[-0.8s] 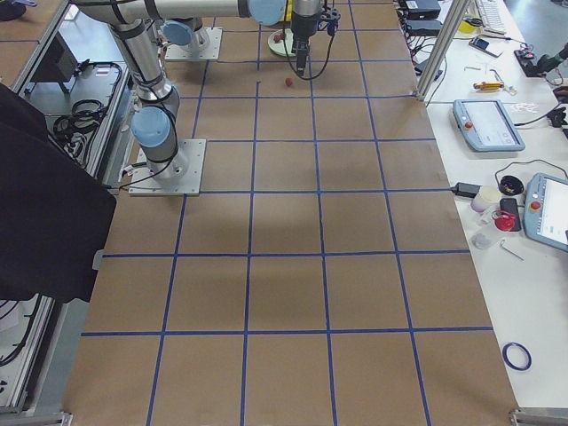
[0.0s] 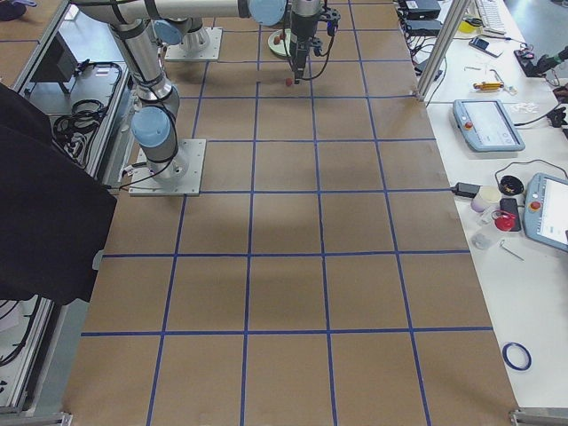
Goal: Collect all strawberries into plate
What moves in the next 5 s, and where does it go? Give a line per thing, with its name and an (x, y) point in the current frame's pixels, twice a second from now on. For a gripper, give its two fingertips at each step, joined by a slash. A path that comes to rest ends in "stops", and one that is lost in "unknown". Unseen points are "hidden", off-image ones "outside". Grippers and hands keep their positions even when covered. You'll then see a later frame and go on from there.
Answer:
robot's left gripper: (293, 71)/(296, 83) (289, 78)/(292, 88) (289, 80)/(290, 85) (292, 66)/(292, 71) (291, 43)/(291, 48) (286, 38)/(286, 44) (294, 21)/(294, 33) outside outside outside outside

